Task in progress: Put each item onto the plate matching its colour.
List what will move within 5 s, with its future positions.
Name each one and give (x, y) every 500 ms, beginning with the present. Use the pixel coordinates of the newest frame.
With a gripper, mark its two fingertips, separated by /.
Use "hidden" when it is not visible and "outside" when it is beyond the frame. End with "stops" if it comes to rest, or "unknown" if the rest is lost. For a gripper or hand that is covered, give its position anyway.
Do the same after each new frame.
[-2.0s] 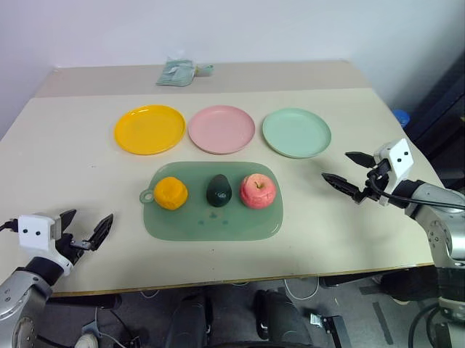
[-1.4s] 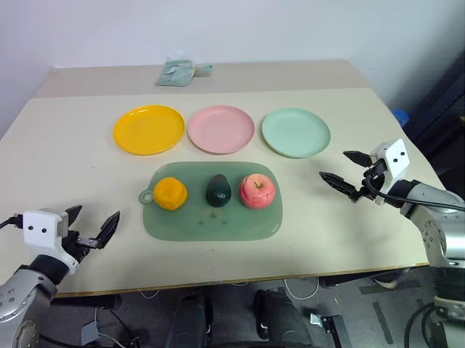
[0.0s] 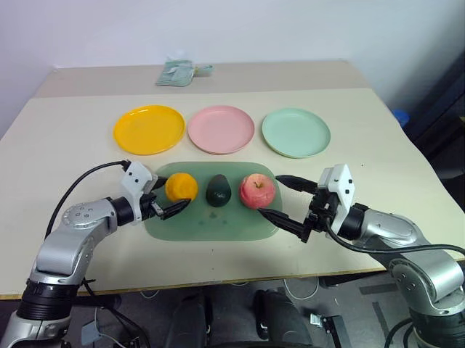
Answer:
orange fruit: (181, 188) (174, 182) (132, 120) (134, 128) (121, 133) stops
dark green avocado: (219, 191) (219, 191) (222, 191) (222, 191) (217, 191) (218, 191) (218, 191) (218, 190) (216, 188) (214, 186) (168, 169)
left gripper: (171, 179)/(191, 199) (163, 177)/(183, 192) (124, 120)/(145, 125) (124, 123)/(148, 125) (104, 152)/(136, 165) (134, 196)/(158, 220) (144, 199)/(167, 225) (151, 199)/(174, 225) (152, 199)/(174, 225) (152, 199)/(175, 224) (143, 205)/(166, 229)
right gripper: (275, 177)/(257, 209) (272, 177)/(254, 208) (267, 164)/(247, 194) (271, 159)/(249, 186) (263, 151)/(240, 181) (230, 166)/(211, 191) (220, 175)/(207, 197) (217, 177)/(206, 202) (217, 177)/(207, 199) (217, 176)/(209, 196) (216, 176)/(207, 193)

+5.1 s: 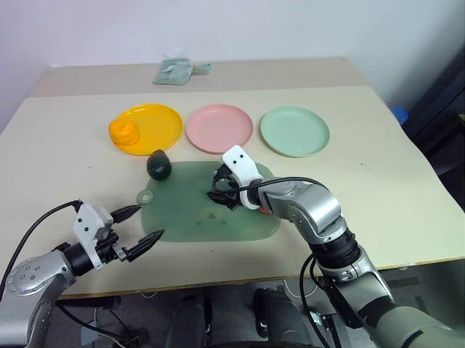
orange fruit: (123, 132) (122, 132) (119, 133) (113, 134) (112, 135) (114, 135) (117, 133) stops
dark green avocado: (159, 165) (164, 165) (162, 165) (157, 165) (156, 165) (158, 165) (162, 163) (160, 162) (161, 161) (161, 161) (172, 159)
pinkish red apple: (262, 196) (263, 196) (264, 195) hidden hidden (252, 186) stops
left gripper: (142, 207)/(164, 230) (132, 200)/(157, 220) (116, 185)/(146, 200) (106, 178)/(138, 190) (114, 168)/(147, 176) (129, 167)/(159, 168) (138, 156)/(164, 154) (150, 158)/(177, 159) (152, 158)/(179, 160) (155, 156)/(180, 158) (169, 153)/(187, 153)
right gripper: (216, 175)/(207, 193) (213, 171)/(201, 188) (201, 162)/(186, 182) (165, 150)/(153, 169) (169, 149)/(154, 168) (194, 156)/(174, 180) (201, 161)/(180, 184) (202, 159)/(180, 183) (203, 159)/(181, 182) (203, 158)/(181, 181) (209, 148)/(188, 173)

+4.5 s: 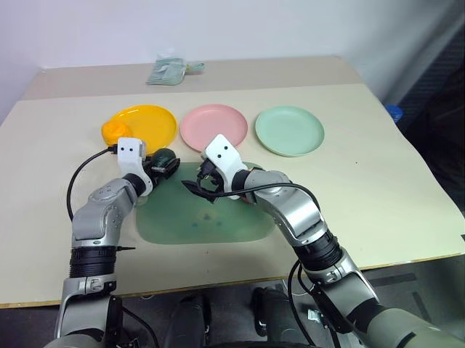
dark green avocado: (161, 161) (172, 159) (183, 157) (191, 170) (199, 188) (205, 200) (204, 203) (205, 189) (227, 136) (296, 125) (295, 138)
left gripper: (155, 156)/(180, 158) (169, 153)/(187, 153) (183, 150)/(193, 149) (192, 164)/(201, 166) (201, 183)/(209, 189) (208, 194)/(216, 204) (206, 197)/(216, 210) (191, 190)/(203, 207) (139, 167)/(157, 175) (177, 181)/(200, 200) (175, 176)/(200, 198)
right gripper: (203, 158)/(181, 181) (209, 148)/(188, 173) (216, 138)/(195, 165) (213, 147)/(202, 181) (209, 161)/(209, 202) (203, 174)/(207, 215) (202, 186)/(205, 218) (205, 173)/(206, 201) (231, 122)/(222, 143) (296, 117)/(288, 129) (299, 125)/(286, 141)

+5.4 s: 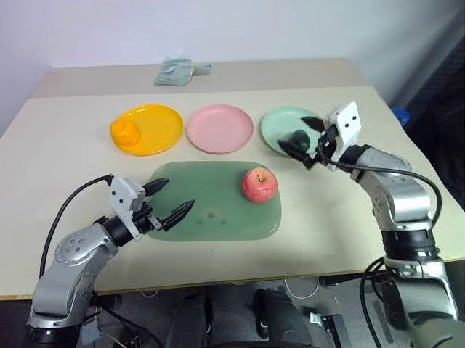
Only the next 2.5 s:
pinkish red apple: (259, 185) (259, 185) (259, 183) (235, 140) (228, 136) (230, 135)
left gripper: (170, 179)/(195, 199) (180, 184)/(203, 208) (179, 184)/(203, 207) (150, 171)/(180, 188) (140, 175)/(172, 190) (124, 175)/(157, 188)
right gripper: (300, 117)/(277, 140) (272, 167)/(255, 194) (267, 170)/(254, 191) (243, 127)/(226, 144) (241, 120)/(223, 137) (272, 117)/(252, 141)

